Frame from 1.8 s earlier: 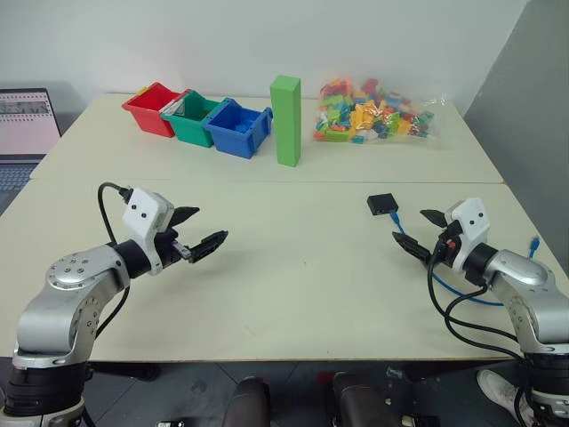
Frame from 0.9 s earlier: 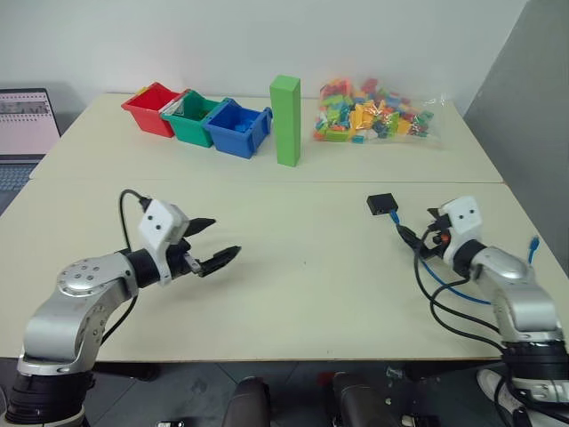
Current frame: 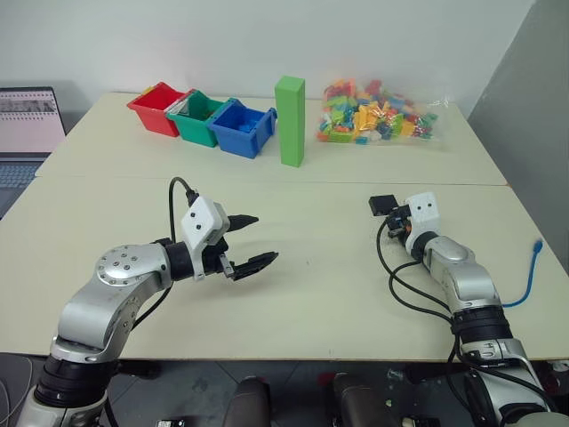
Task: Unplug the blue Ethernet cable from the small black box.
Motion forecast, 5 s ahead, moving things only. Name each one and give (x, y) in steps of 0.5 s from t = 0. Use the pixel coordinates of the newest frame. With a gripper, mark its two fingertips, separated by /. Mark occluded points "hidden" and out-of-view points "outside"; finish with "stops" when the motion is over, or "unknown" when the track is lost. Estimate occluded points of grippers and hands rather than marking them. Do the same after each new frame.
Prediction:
small black box: (383, 205) (342, 211) (315, 222) (288, 234) (271, 242) (269, 250) (268, 257) (268, 258) (268, 259) stops
blue Ethernet cable: (468, 268) (458, 258) (436, 256) (413, 253) (399, 252) stops
left gripper: (259, 219)/(278, 254) (258, 222)/(277, 245) (265, 227)/(277, 244) (272, 233)/(277, 243) (274, 238)/(276, 244) (273, 246)/(274, 252) (272, 254)/(272, 260) (272, 255)/(272, 262) (272, 256)/(272, 262) stops
right gripper: (397, 213)/(391, 217) (360, 209)/(358, 214) (333, 215)/(332, 221) (306, 220)/(306, 228) (291, 223)/(292, 239) (294, 228)/(293, 243) (298, 232)/(294, 247) (294, 237)/(290, 253) (291, 240)/(286, 257) (290, 247)/(288, 255) (292, 248)/(290, 254)

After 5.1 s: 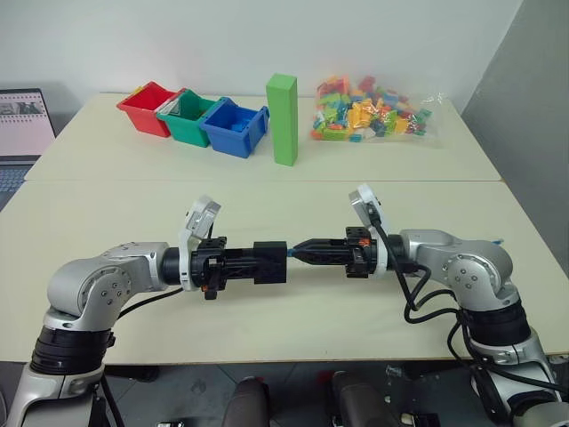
small black box: (270, 262) (269, 265) (268, 266) (268, 266) (268, 265) (269, 268) (269, 274) (263, 277) stops
left gripper: (274, 260)/(274, 266) (273, 263)/(273, 269) (272, 264)/(272, 270) (272, 263)/(272, 270) (273, 263)/(273, 269) (273, 265)/(273, 271) (272, 272)/(272, 278) (268, 276)/(268, 282) stops
right gripper: (293, 248)/(291, 254) (298, 245)/(296, 253) (297, 243)/(294, 255) (293, 246)/(291, 257) (289, 250)/(287, 259) (289, 256)/(287, 263) (292, 263)/(289, 270) (297, 263)/(294, 273) (297, 263)/(294, 275) (291, 263)/(287, 276) (286, 263)/(282, 276)

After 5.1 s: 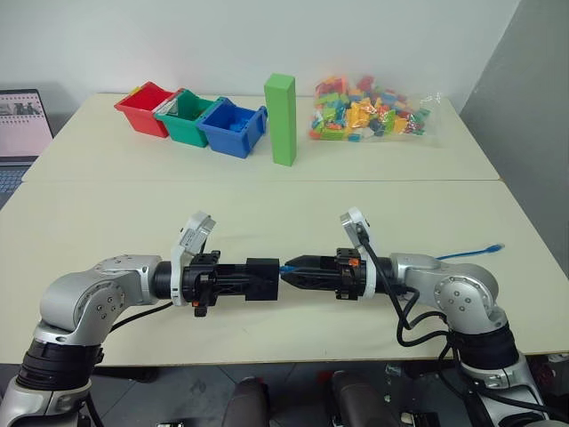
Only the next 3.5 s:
small black box: (262, 279) (260, 283) (258, 286) (254, 275) (244, 248) (215, 199) (198, 204) (196, 206)
blue Ethernet cable: (393, 263) (395, 264) (398, 265) (416, 262) (435, 259) stops
left gripper: (267, 278)/(267, 285) (265, 281)/(264, 288) (263, 284)/(262, 290) (257, 272)/(258, 279) (246, 245)/(250, 252) (212, 196)/(223, 202) (190, 204)/(207, 210) (173, 221)/(208, 232)
right gripper: (284, 263)/(281, 277) (291, 268)/(287, 278) (297, 273)/(294, 280) (333, 247)/(330, 252) (370, 204)/(361, 211) (349, 176)/(326, 200) (310, 206)/(294, 238) (319, 210)/(302, 241)

